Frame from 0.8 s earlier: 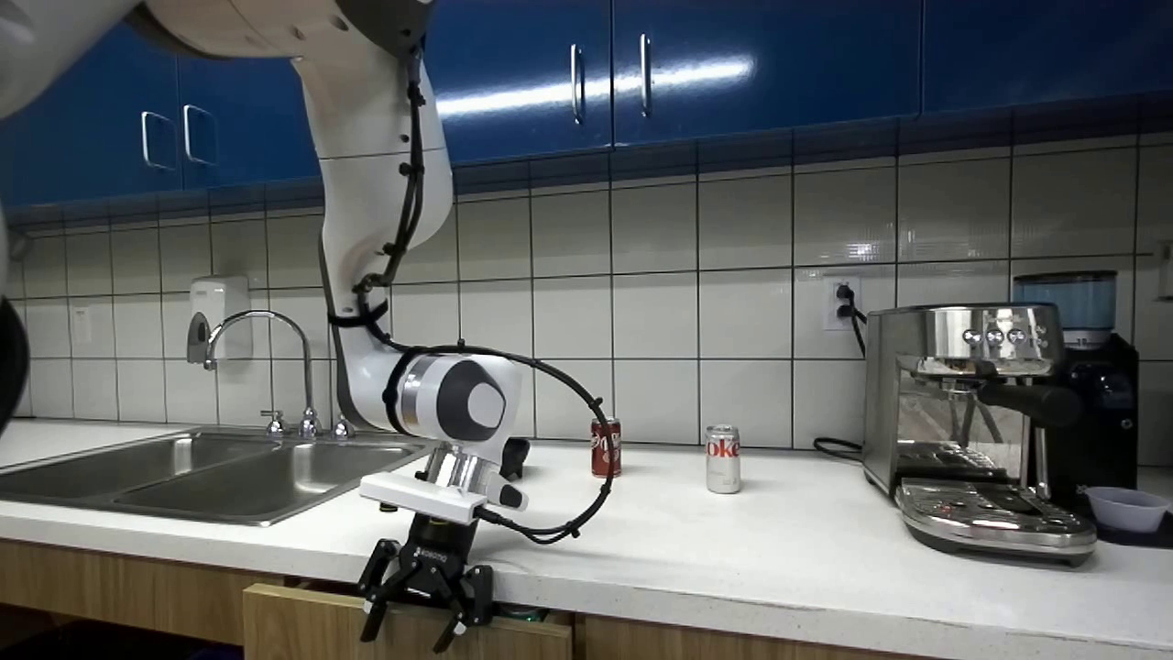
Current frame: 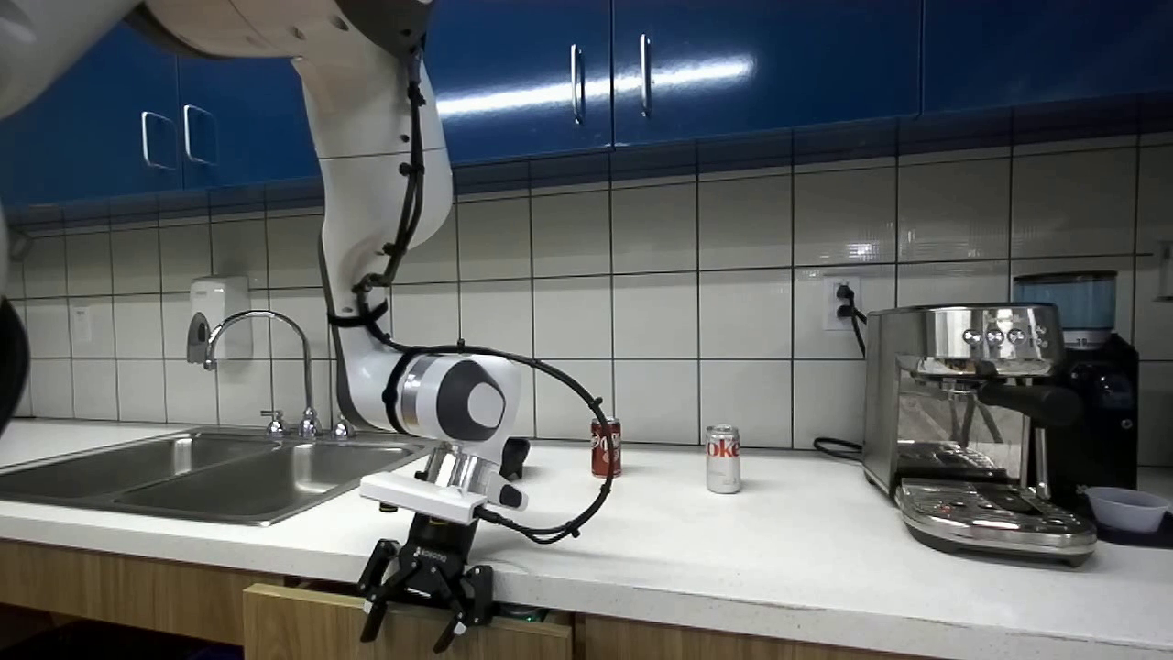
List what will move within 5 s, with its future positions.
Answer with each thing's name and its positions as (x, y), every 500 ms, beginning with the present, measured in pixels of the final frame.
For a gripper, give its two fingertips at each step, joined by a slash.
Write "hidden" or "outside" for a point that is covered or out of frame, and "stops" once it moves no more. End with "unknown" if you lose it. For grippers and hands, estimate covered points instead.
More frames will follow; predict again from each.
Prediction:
gripper: outside/(370, 643) outside outside outside stops

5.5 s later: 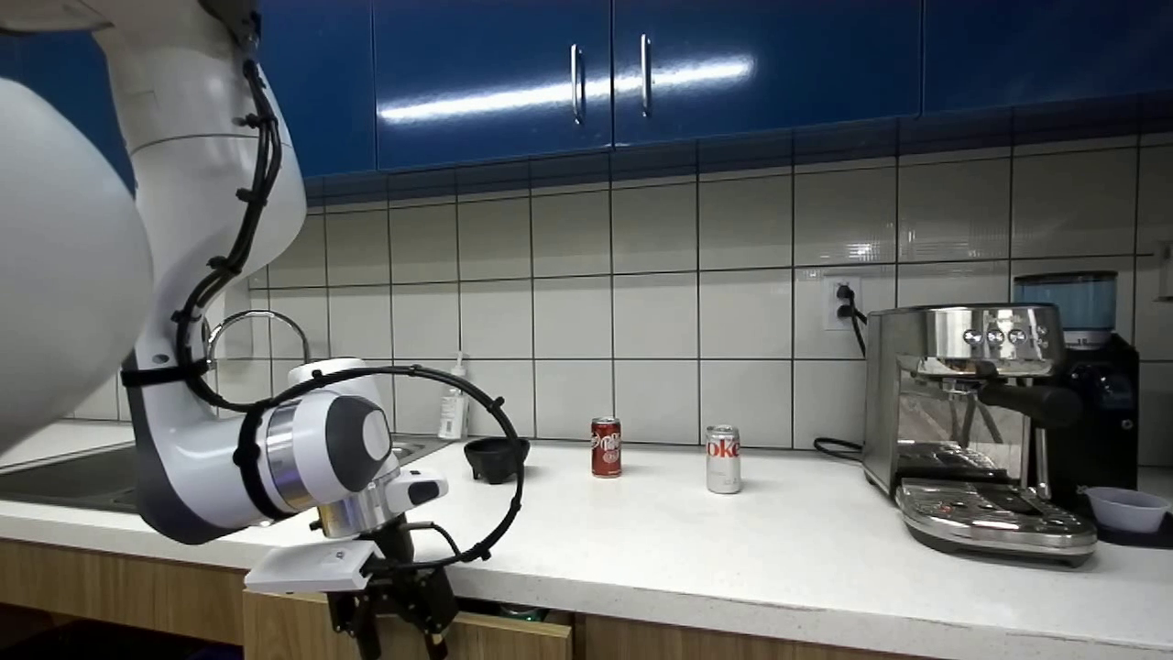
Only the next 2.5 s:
gripper: (438, 657)/outside (433, 629)/(367, 633) (428, 591)/(359, 595) (424, 557)/(356, 561) (433, 518)/(365, 525) (434, 512)/(367, 519)

